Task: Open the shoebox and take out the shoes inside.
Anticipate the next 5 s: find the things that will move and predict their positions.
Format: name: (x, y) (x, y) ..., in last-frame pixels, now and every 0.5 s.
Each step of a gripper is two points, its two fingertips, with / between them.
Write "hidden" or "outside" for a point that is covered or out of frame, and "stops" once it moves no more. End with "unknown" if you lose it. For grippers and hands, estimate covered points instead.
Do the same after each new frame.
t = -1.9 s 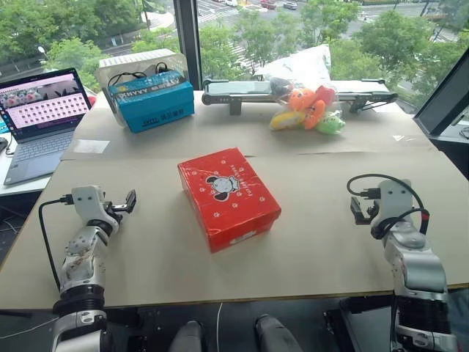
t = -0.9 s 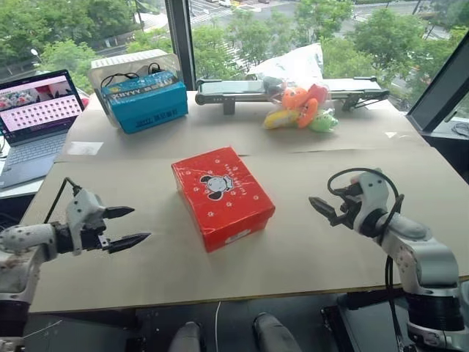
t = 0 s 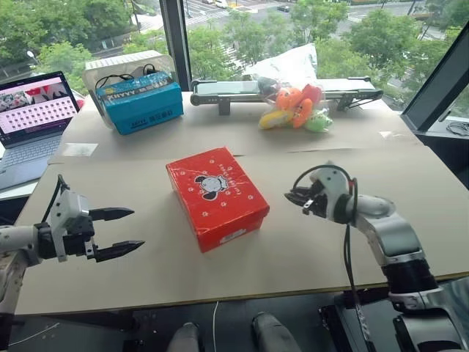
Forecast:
red shoebox with hinged lid: (223, 198) (215, 199) (213, 191) (194, 188) (182, 199) (178, 208) stops
left gripper: (135, 212)/(145, 241) (136, 210)/(147, 240) (136, 210)/(146, 239) (82, 190)/(98, 221) (38, 172)/(58, 206) (58, 179)/(76, 213) (98, 190)/(113, 223) (138, 202)/(149, 232) stops
right gripper: (284, 194)/(290, 190) (254, 202)/(257, 197) (242, 186)/(245, 180) (172, 177)/(177, 172) (137, 184)/(145, 177) (146, 189)/(156, 181) (175, 196)/(186, 183) (204, 204)/(215, 186) (204, 208)/(210, 191) (204, 210)/(207, 193) (204, 206)/(208, 194)

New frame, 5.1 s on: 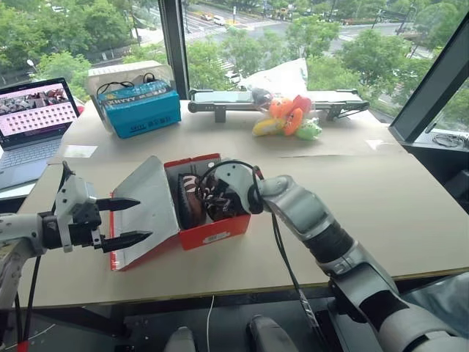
brown shoe with white stripes: (221, 197) (221, 197) (223, 197) (224, 197) (226, 197) (223, 192) (221, 186) (219, 168) (248, 145) (281, 155) (280, 162)
left gripper: (141, 202)/(153, 232) (141, 199)/(154, 230) (142, 198)/(154, 228) (143, 197)/(155, 227) (144, 196)/(155, 226) (144, 195)/(155, 225) (144, 194)/(155, 224) (145, 193)/(155, 224) (145, 191)/(156, 221) (146, 183)/(157, 214) (145, 183)/(156, 214)
right gripper: (204, 205)/(208, 194) (204, 202)/(207, 196) (207, 200)/(210, 194) (212, 196)/(215, 192) (217, 193)/(219, 189) (215, 183)/(217, 180) (215, 173)/(217, 170) (218, 152)/(220, 148) (250, 132)/(254, 128) (282, 143)/(287, 138) (280, 138)/(293, 131)

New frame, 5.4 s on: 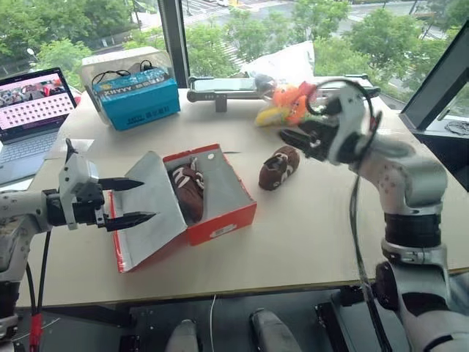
red shoebox with hinged lid: (186, 204) (186, 204) (186, 204) (186, 204) (183, 202) (182, 198) (181, 194) (181, 192) (184, 190) stops
brown shoe with white stripes: (190, 193) (190, 193) (187, 193) (187, 193) (186, 192) (187, 188) (189, 184) (198, 168) (219, 135) (307, 144) (316, 153)
right gripper: (278, 133)/(298, 125) (211, 172)/(229, 161) (190, 190)/(208, 180) (187, 195)/(202, 181) (182, 209)/(191, 188) (183, 207)/(190, 188) (186, 201)/(190, 185) (196, 184)/(200, 171) (218, 152)/(225, 137) (297, 156)/(307, 143) (306, 166)/(316, 152)

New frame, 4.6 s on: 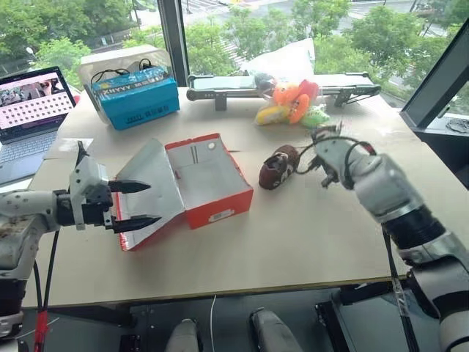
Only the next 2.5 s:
brown shoe with white stripes: (328, 147) (314, 154) (316, 155) (319, 156) (322, 158) (322, 158)
left gripper: (152, 186)/(162, 217) (153, 188)/(163, 219) (153, 188)/(163, 219) (153, 188)/(163, 218) (148, 181)/(165, 209) (99, 193)/(131, 199)
right gripper: (315, 159)/(326, 146) (303, 168)/(314, 154) (303, 172)/(314, 155) (287, 190)/(304, 163) (290, 169)/(305, 147) (290, 202)/(317, 192)

